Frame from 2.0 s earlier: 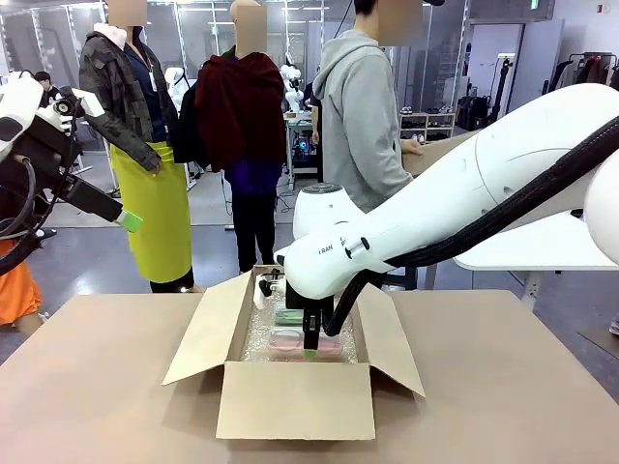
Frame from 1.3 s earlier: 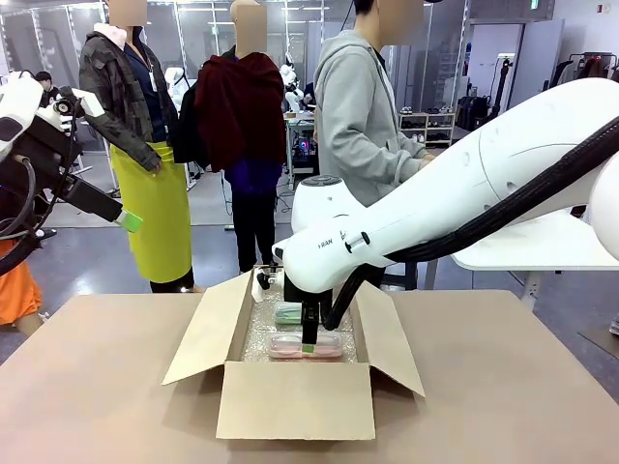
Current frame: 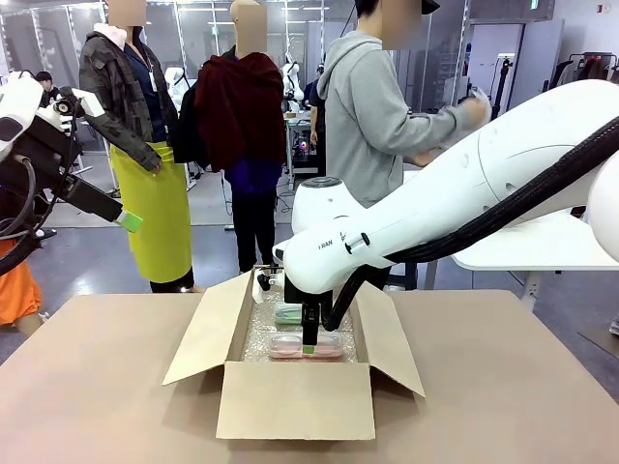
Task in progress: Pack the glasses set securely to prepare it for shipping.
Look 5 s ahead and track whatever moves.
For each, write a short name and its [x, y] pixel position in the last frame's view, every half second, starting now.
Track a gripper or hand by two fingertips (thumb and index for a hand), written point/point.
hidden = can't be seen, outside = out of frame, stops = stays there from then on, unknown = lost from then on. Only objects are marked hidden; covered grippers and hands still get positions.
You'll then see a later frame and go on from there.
hand on the left: [481, 99]/[487, 104] outside outside outside [463, 191]/[467, 197] [463, 191]/[468, 197] [465, 192]/[470, 198] [478, 194]/[485, 199] [481, 193]/[486, 200] [480, 196]/[489, 205] [474, 196]/[481, 206]
robot's left gripper: [138, 226]/[115, 213] [138, 226]/[115, 212] [138, 226]/[115, 212] [138, 226]/[115, 212] [138, 226]/[115, 212] [138, 226]/[115, 212] [138, 226]/[115, 212] [138, 226]/[115, 212] [138, 226]/[115, 212] [120, 238]/[97, 239] [120, 264]/[102, 287]
robot's right gripper: [308, 323]/[307, 351] [325, 291]/[319, 318] [371, 273]/[354, 294] [449, 267]/[420, 280] [520, 272]/[483, 279] [528, 273]/[489, 278] stops

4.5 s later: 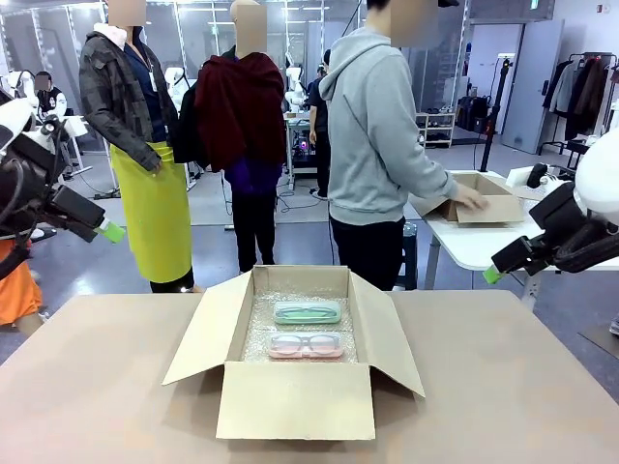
pink glasses case: [306, 345] [306, 345] [306, 345] [306, 345] [306, 345] [306, 345] [301, 348] [293, 352] [284, 357] [215, 360] [153, 364]
green glasses case: [308, 312] [308, 312] [308, 312] [308, 312] [308, 312] [308, 312] [304, 314] [298, 318] [292, 321] [231, 323] [178, 326]
open cardboard box: [297, 346] [297, 346] [297, 346] [297, 346] [297, 346] [297, 346] [291, 349] [280, 353] [270, 358] [193, 361] [130, 364]
hand on the left: [480, 196]/[489, 205] [474, 196]/[481, 206] [470, 197]/[476, 207] [453, 201]/[450, 218] stops
robot's left gripper: [120, 238]/[97, 239] [120, 264]/[102, 287] [150, 294]/[133, 320] [172, 319]/[157, 345] [190, 323]/[178, 351] [211, 327]/[203, 351] [205, 320]/[203, 333] [202, 320]/[202, 322] [178, 323]/[178, 324] [110, 321]/[110, 322] [36, 325]/[36, 327]

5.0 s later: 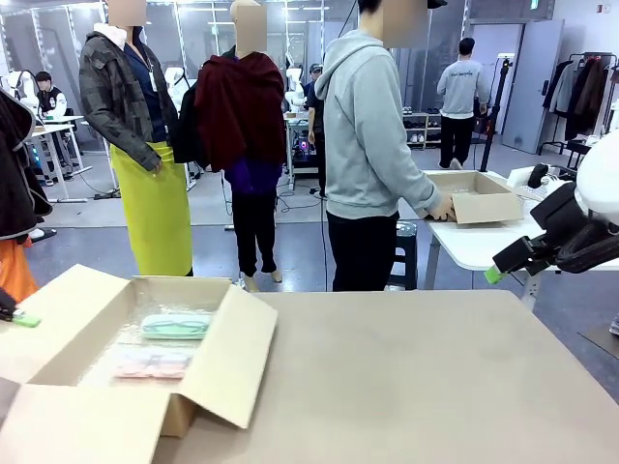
pink glasses case: [153, 364] [114, 365] [107, 364] stops
green glasses case: [178, 326] [143, 328] [135, 328] stops
open cardboard box: [130, 364] [94, 366] [88, 365] stops
open cardboard box: [471, 197] [471, 197] [471, 197] [471, 197] [471, 197] [471, 189] [470, 169] [445, 167] [418, 170] [396, 187] [344, 262]
hand on the left: [452, 203]/[455, 218] [452, 203]/[455, 218] [452, 203]/[455, 218] [452, 203]/[455, 218] [452, 203]/[455, 218] [446, 195]/[448, 209] [431, 174]/[432, 188] [398, 166]/[408, 183] [366, 160]/[386, 183] [338, 168]/[357, 193] [265, 224]/[256, 234]
hand on the right: outside outside outside outside outside outside [427, 143]/[440, 131] [437, 144]/[450, 150] [447, 145]/[460, 168] outside [406, 230]/[424, 239]
robot's left gripper: [36, 325]/[36, 327] outside outside outside outside outside [24, 225]/[13, 221] [63, 248]/[56, 230] [62, 267]/[56, 245] stops

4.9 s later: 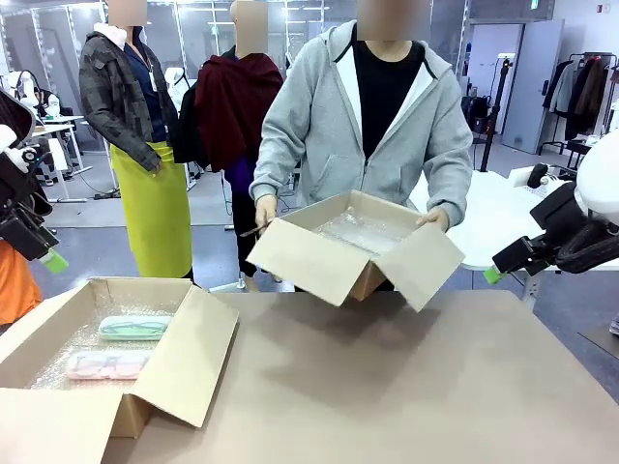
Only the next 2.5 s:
open cardboard box: [354, 247] [306, 321] [288, 353] [288, 358] stops
hand on the left: [272, 219]/[262, 232] [239, 243]/[230, 240] [226, 260]/[216, 251] [225, 272]/[214, 266] [238, 275]/[230, 280] [325, 269]/[320, 278]
hand on the right: [418, 222]/[436, 233] [358, 260]/[374, 261] [337, 276]/[350, 275] [342, 276]/[352, 279] [371, 256]/[368, 264] [373, 224]/[369, 231]

